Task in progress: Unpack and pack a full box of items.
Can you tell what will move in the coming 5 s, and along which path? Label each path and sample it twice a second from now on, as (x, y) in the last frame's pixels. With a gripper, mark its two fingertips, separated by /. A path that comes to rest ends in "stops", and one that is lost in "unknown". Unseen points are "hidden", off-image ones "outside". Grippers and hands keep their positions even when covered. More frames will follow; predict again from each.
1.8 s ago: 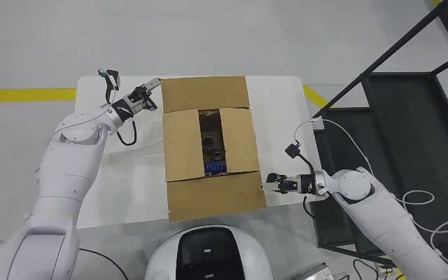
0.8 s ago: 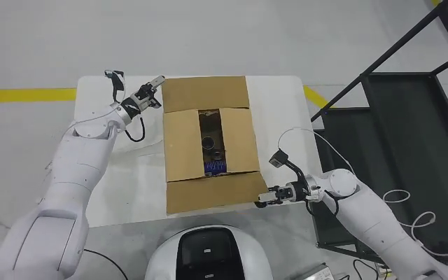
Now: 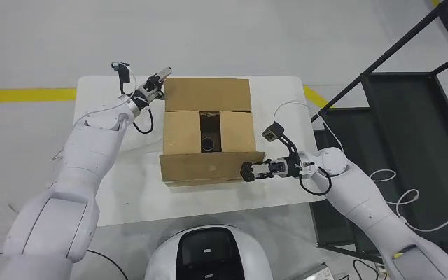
robot's left gripper: (165, 89)/(170, 68) (171, 85)/(169, 63) (178, 104)/(174, 89) (178, 113)/(176, 101) (175, 112)/(169, 100) (165, 120)/(152, 111) (165, 118)/(153, 109) (147, 128)/(129, 116) (145, 133)/(124, 121) (142, 143)/(116, 130) (137, 159)/(106, 146)
robot's right gripper: (254, 169)/(240, 172) (254, 167)/(242, 169) (244, 157)/(238, 160) (242, 136)/(238, 144) (236, 130)/(238, 142) stops

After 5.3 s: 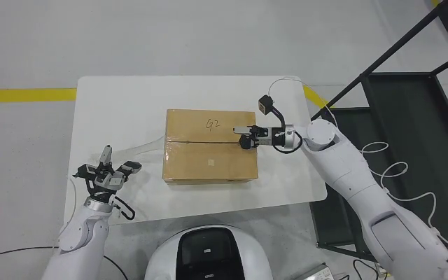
clear tape strip: (130, 151) (130, 151) (130, 151) (129, 150) (130, 145) (140, 136) (153, 136) (165, 136) (170, 133) (167, 128) (171, 129)
robot's left gripper: (137, 159)/(106, 146) (138, 163)/(111, 148) (142, 160)/(115, 146) (137, 152)/(122, 143) (127, 143)/(127, 143) (147, 128)/(147, 128) (176, 128)/(176, 128) (185, 131)/(185, 131) (193, 131)/(193, 131) (185, 128)/(186, 128) (186, 127)/(187, 127)
robot's right gripper: (235, 128)/(239, 141) (235, 128)/(239, 141) (235, 128)/(239, 141) (235, 128)/(239, 141) (235, 128)/(239, 141) (235, 128)/(239, 141) (235, 129)/(238, 142) (244, 127)/(245, 140) stops

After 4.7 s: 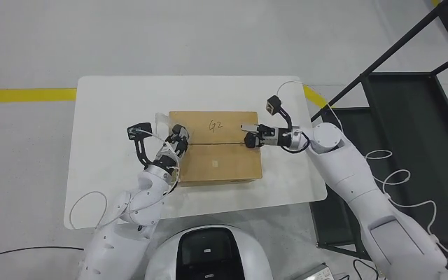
clear tape strip: (167, 127) (174, 130) (176, 130) (176, 130) (176, 130) (176, 130) (176, 129) (185, 130) (192, 134) (197, 136) (202, 138)
robot's left gripper: (186, 127)/(187, 127) (186, 127)/(187, 127) (186, 127)/(187, 127) (186, 127)/(187, 127) (186, 127)/(187, 127) (186, 127)/(187, 127) (186, 127)/(186, 127) (197, 131)/(197, 131) (207, 132)/(208, 132) (208, 134)/(208, 134) (199, 133)/(225, 138)
robot's right gripper: (242, 126)/(244, 140) (242, 124)/(243, 139) (242, 125)/(243, 139) (242, 125)/(243, 139) (242, 125)/(243, 139) (242, 125)/(243, 139) (242, 125)/(243, 139) (242, 125)/(243, 139) (242, 125)/(243, 139) (268, 120)/(257, 132) (281, 122)/(267, 134)

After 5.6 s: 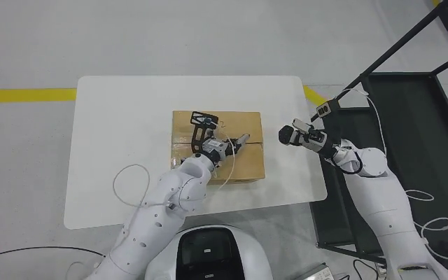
robot's left gripper: (213, 127)/(251, 137) (235, 134)/(271, 150) (215, 135)/(249, 153) (156, 135)/(190, 139) (118, 145)/(151, 138) (106, 150)/(139, 140) stops
robot's right gripper: (296, 121)/(278, 131) (293, 122)/(277, 132) (273, 124)/(263, 135) (254, 125)/(251, 134) (240, 137)/(240, 143) (220, 144)/(225, 148) (205, 145)/(211, 149) (164, 134)/(183, 145) (154, 129)/(177, 143) (169, 128)/(190, 145) (195, 122)/(210, 144)

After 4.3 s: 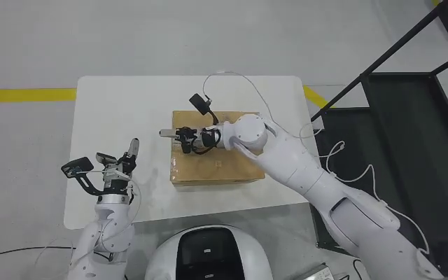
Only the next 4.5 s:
robot's right gripper: (160, 131)/(183, 145) (185, 124)/(202, 144) (212, 119)/(224, 143) (242, 120)/(249, 146) (256, 117)/(258, 139) (217, 114)/(227, 133) (213, 120)/(224, 140) (248, 119)/(251, 142) (263, 117)/(260, 142) (287, 115)/(277, 137)

